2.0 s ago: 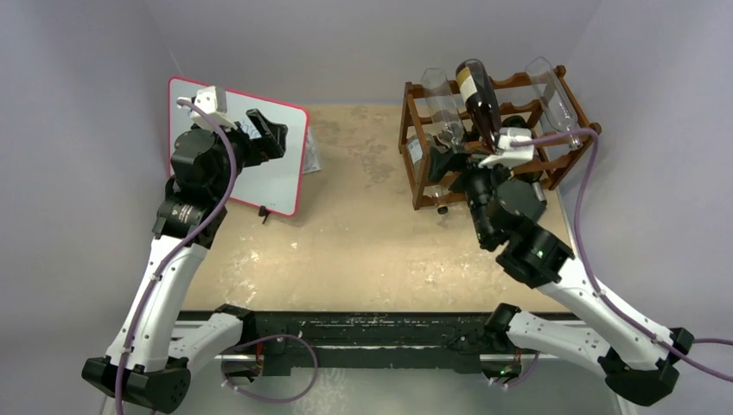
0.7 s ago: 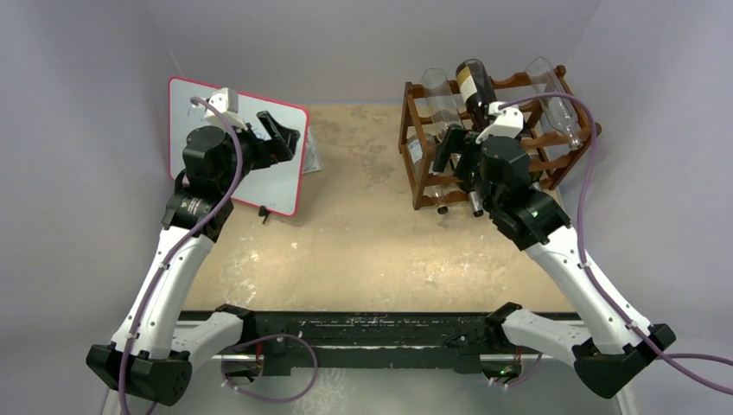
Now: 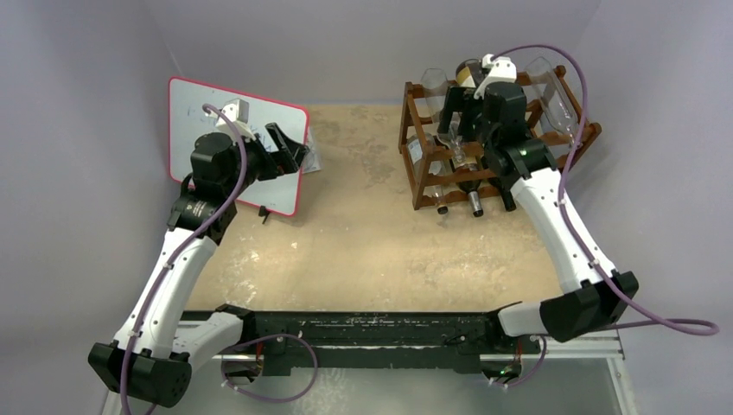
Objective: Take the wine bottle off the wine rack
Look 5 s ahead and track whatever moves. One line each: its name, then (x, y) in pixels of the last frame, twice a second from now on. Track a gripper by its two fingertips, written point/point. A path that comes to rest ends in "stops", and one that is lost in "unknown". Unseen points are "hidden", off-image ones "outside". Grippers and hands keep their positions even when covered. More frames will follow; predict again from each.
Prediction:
clear glass bottle: (443, 110) (443, 110) (443, 110) (443, 110) (447, 108) (445, 102) (423, 126) (398, 166) (390, 188) (385, 205) (379, 216)
robot's left gripper: (275, 154)/(307, 148) (275, 160)/(306, 154) (274, 165)/(306, 161) (275, 166)/(307, 162) (277, 168)/(308, 163) (282, 168)/(312, 164) (332, 181)/(360, 192) (311, 195)/(344, 203) (329, 198)/(353, 229) (352, 202)/(359, 242) (363, 193)/(366, 231)
robot's right gripper: (443, 114)/(481, 115) (434, 111)/(467, 110) (433, 118)/(460, 118) (434, 120)/(453, 119) (436, 117)/(456, 117) (436, 108)/(454, 109) (415, 135)/(430, 132) (389, 195)/(402, 190) (382, 206)/(396, 199) (382, 220)/(393, 212) (375, 230)/(384, 222)

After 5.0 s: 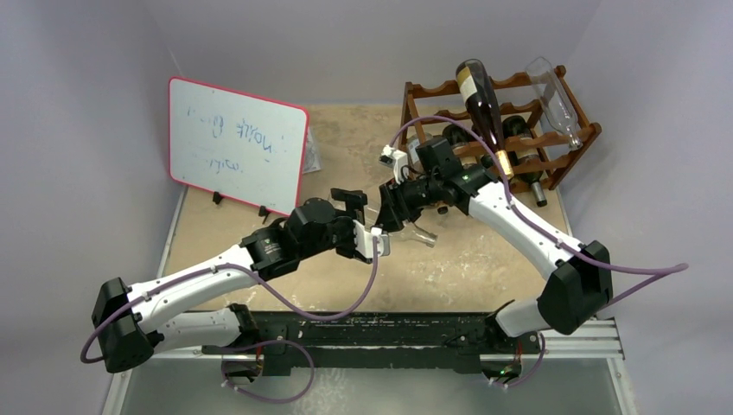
clear glass bottle: (379, 217) (376, 225) (371, 228) (367, 228) (360, 204) (363, 179) (361, 177) (361, 178) (361, 177) (363, 169) (360, 155)
robot's left gripper: (363, 193)/(367, 232) (367, 205)/(368, 236) (365, 214)/(366, 238) (358, 214)/(363, 237) (350, 197)/(365, 217) (344, 185)/(363, 201) (343, 186)/(363, 201) (344, 187)/(363, 202) (339, 176)/(370, 199) (302, 165)/(343, 179) (252, 165)/(297, 161)
robot's right gripper: (374, 231)/(384, 222) (370, 240)/(378, 230) (369, 244)/(378, 234) (379, 225)/(397, 210) (408, 180)/(435, 170) (396, 154)/(415, 145) (382, 150)/(394, 143) (368, 152)/(375, 147) (370, 149)/(376, 146) (371, 132)/(379, 129) (360, 120)/(369, 118)

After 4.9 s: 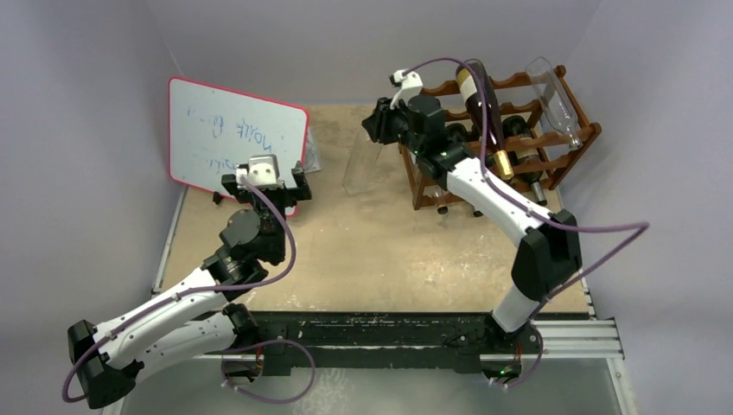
clear glass bottle: (363, 157) (350, 151) (344, 149) stops
robot's right gripper: (364, 122)/(373, 120) (339, 117)/(348, 114) (332, 116)/(341, 113) (324, 115)/(346, 107) (338, 111)/(366, 101) (394, 129)/(429, 120) (450, 134)/(488, 132) (476, 124)/(513, 126) (468, 123)/(501, 123) (465, 126)/(497, 125) (466, 97)/(503, 95)

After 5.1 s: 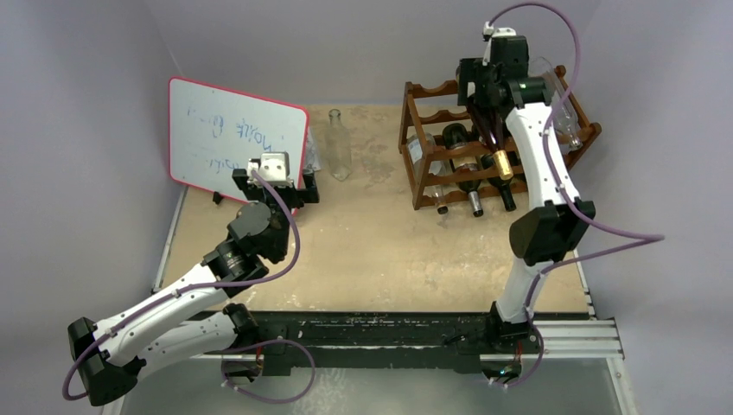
dark wine bottle with gold foil: (482, 108) (482, 108) (482, 108) (483, 111) (484, 114) (480, 109) (483, 106) (484, 99) (474, 94) (413, 110) (404, 132)
robot's left gripper: (265, 163)/(309, 164) (265, 163)/(309, 164) (267, 164)/(311, 165) (268, 164)/(312, 166) (268, 164)/(312, 166) (269, 164)/(313, 166) (271, 165)/(314, 167) (275, 164)/(318, 168) (304, 161)/(344, 176) (348, 173)/(374, 203) (386, 153)/(403, 189)
robot's right gripper: (465, 97)/(502, 95) (464, 105)/(499, 101) (466, 114)/(500, 111) (468, 117)/(497, 114) (467, 120)/(496, 118) (463, 113)/(490, 114) (464, 105)/(489, 111) (468, 95)/(487, 107) (458, 89)/(474, 104) (402, 101)/(416, 116) (388, 126)/(401, 145)

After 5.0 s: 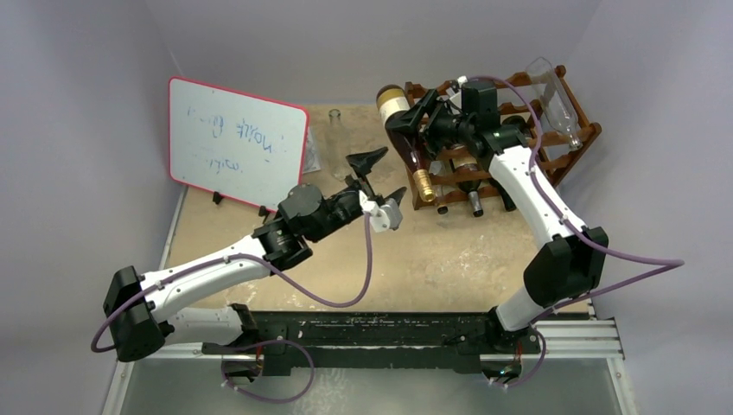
dark wine bottle with gold foil: (403, 133) (402, 136) (399, 140) (392, 147) (366, 177) (335, 222) (335, 209) (326, 186) (325, 174) stops
robot's left gripper: (390, 151)/(406, 187) (422, 167)/(427, 199) (433, 167)/(434, 175) (427, 169)/(429, 178) (402, 171)/(408, 180) (356, 177)/(368, 184) (330, 162)/(341, 165) (313, 133)/(323, 134) (316, 125)/(326, 126) (292, 101)/(334, 104) (275, 97)/(319, 104)
robot's right gripper: (388, 126)/(401, 145) (387, 126)/(399, 147) (383, 132)/(394, 154) (376, 133)/(391, 158) (385, 113)/(405, 136) (400, 97)/(425, 116) (448, 98)/(482, 105) (462, 103)/(499, 109) (459, 106)/(497, 110) (456, 109)/(494, 113) (477, 121)/(521, 124)

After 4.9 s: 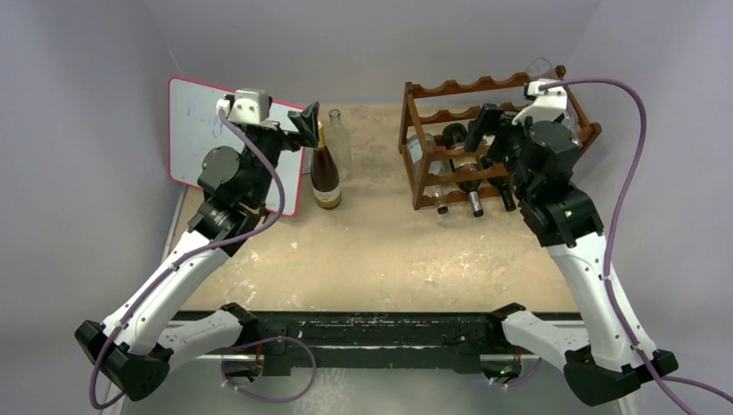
clear glass bottle: (554, 100) (554, 100) (554, 100) (554, 100) (554, 100) (557, 102) (558, 103) (560, 95) (567, 89) stops
robot's left gripper: (272, 96)/(317, 102) (315, 119)/(356, 133) (311, 122)/(353, 135) (307, 124)/(350, 135) (308, 124)/(350, 135) (307, 124)/(350, 135) (306, 125)/(349, 134) (306, 126)/(349, 135) stops
robot's right gripper: (473, 121)/(515, 125) (509, 113)/(552, 113) (533, 92)/(571, 78) (534, 94)/(568, 75) (534, 104)/(565, 86) (544, 100)/(572, 85) (546, 96)/(567, 85) (546, 89)/(569, 81) (556, 79)/(580, 74) (561, 74)/(586, 71) (564, 72)/(593, 74)

